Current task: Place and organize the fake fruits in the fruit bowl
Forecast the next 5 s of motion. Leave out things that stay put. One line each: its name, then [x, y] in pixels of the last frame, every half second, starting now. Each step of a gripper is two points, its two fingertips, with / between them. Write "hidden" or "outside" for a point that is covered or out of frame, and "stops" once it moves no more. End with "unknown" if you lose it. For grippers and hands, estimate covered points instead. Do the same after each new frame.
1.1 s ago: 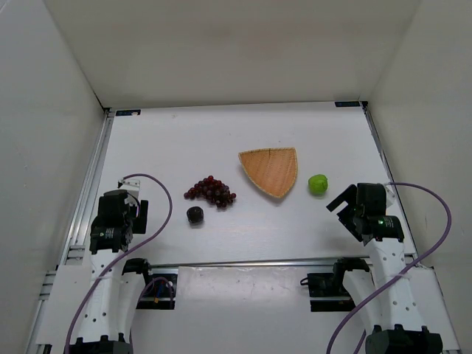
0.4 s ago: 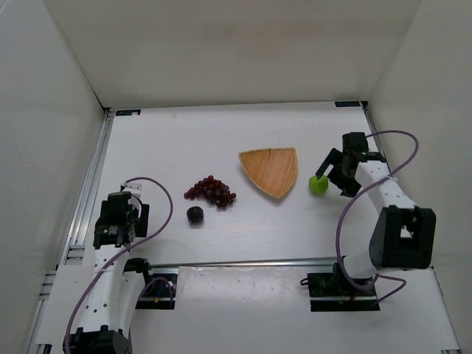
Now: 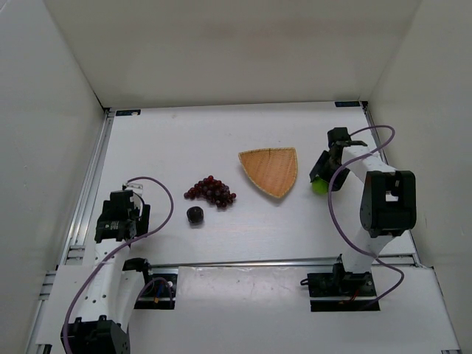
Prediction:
green apple: [320, 184] [292, 154] [273, 166] hidden [276, 167] [276, 170] [276, 169] [282, 168] stops
bunch of dark red grapes: [212, 192] [212, 192] [212, 192] [212, 192] [210, 191] [232, 157] [250, 162] [257, 164] stops
robot's left gripper: [111, 227]/[137, 229] [111, 227]/[137, 229] [118, 209]/[144, 213] [157, 166]/[176, 172] [146, 189]/[168, 192] [104, 175]/[132, 181] [104, 174]/[132, 179] [111, 164]/[138, 171] [156, 163]/[173, 174] [163, 180]/[178, 184] [157, 180]/[174, 185]
robot's right gripper: [314, 182]/[329, 190] [289, 156]/[306, 160] [260, 160]/[284, 159] [215, 182]/[234, 169] [212, 196]/[220, 190] [232, 150]/[242, 148] [247, 157]/[261, 157] [249, 161]/[273, 159] [195, 202]/[214, 189] [189, 216]/[206, 207] [197, 216]/[209, 210]

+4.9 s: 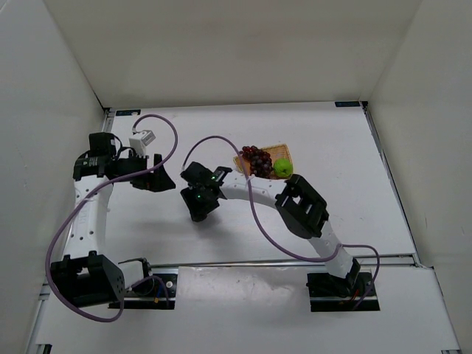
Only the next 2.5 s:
small dark round fruit: [198, 214] hidden [277, 178] stops
robot's left gripper: [158, 180]/[175, 185] [168, 187]/[187, 198] [183, 183]/[200, 197] [163, 169]/[184, 183] [114, 200]/[139, 206] [109, 208]/[136, 208]
robot's right gripper: [194, 217]/[206, 211] [261, 170]/[275, 170] [269, 180]/[284, 180] [276, 169]/[303, 173] [334, 200]/[359, 215] [331, 205]/[355, 220]

